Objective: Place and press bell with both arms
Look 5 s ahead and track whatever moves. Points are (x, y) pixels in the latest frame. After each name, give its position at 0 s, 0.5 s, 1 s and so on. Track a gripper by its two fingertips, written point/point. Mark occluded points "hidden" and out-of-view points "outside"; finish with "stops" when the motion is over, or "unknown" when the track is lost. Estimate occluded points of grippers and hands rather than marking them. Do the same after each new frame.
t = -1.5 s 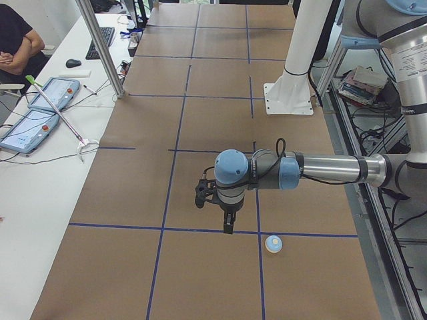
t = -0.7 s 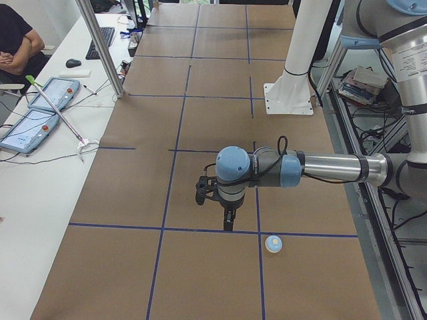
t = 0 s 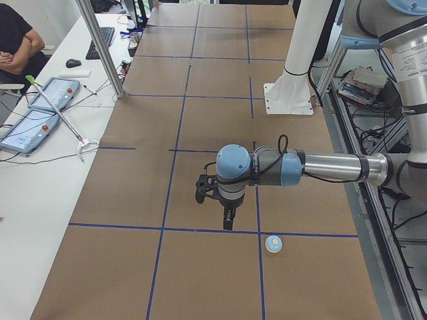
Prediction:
small blue bell: (274, 244) (274, 244) (274, 244) (274, 244) (274, 244) (274, 244) (274, 242) (274, 241) hidden hidden (221, 127)
robot's left gripper: (229, 225)/(232, 202) (229, 225)/(232, 201) (234, 228)/(237, 205) (238, 242)/(240, 220) (255, 250)/(255, 228) (265, 253)/(266, 232) (269, 256)/(270, 235) (272, 253)/(272, 236) (268, 224)/(268, 209) (244, 180)/(244, 167) (230, 147)/(228, 136)

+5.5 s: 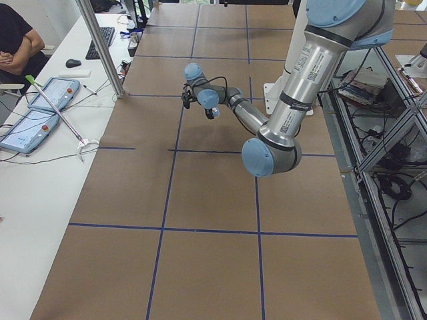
small blue bell: (213, 112) (209, 106) (205, 101) (200, 95) hidden hidden hidden hidden hidden hidden hidden
robot's left gripper: (212, 119)/(211, 110) (202, 103)/(199, 96) (201, 98)/(199, 92) (200, 100)/(198, 93) (190, 92)/(187, 81) (183, 90)/(180, 77) (187, 115)/(187, 100) (192, 139)/(194, 123) (193, 144)/(195, 127) stops
robot's right gripper: (226, 9)/(224, 4) (226, 9)/(224, 5) (226, 10)/(224, 5) (226, 10)/(224, 5) (225, 10)/(223, 5) (215, 17)/(214, 13) (205, 40)/(206, 36) (202, 74)/(204, 71) (200, 89)/(200, 89) (200, 93)/(200, 93) (200, 95)/(200, 95)

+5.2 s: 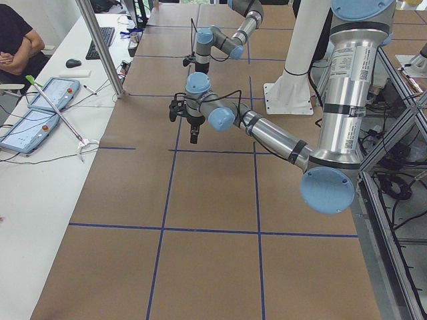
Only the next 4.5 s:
robot's left gripper: (194, 143)/(196, 126) (194, 145)/(197, 128) (193, 158)/(198, 142) (186, 183)/(196, 165) (188, 203)/(199, 183) (208, 219)/(215, 196) (210, 218)/(215, 195) (216, 223)/(221, 200) stops
robot's right gripper: (200, 93)/(200, 93) (199, 78)/(199, 78) (199, 44)/(199, 43) (201, 14)/(203, 11) outside outside outside outside (225, 0)/outside (225, 2)/outside

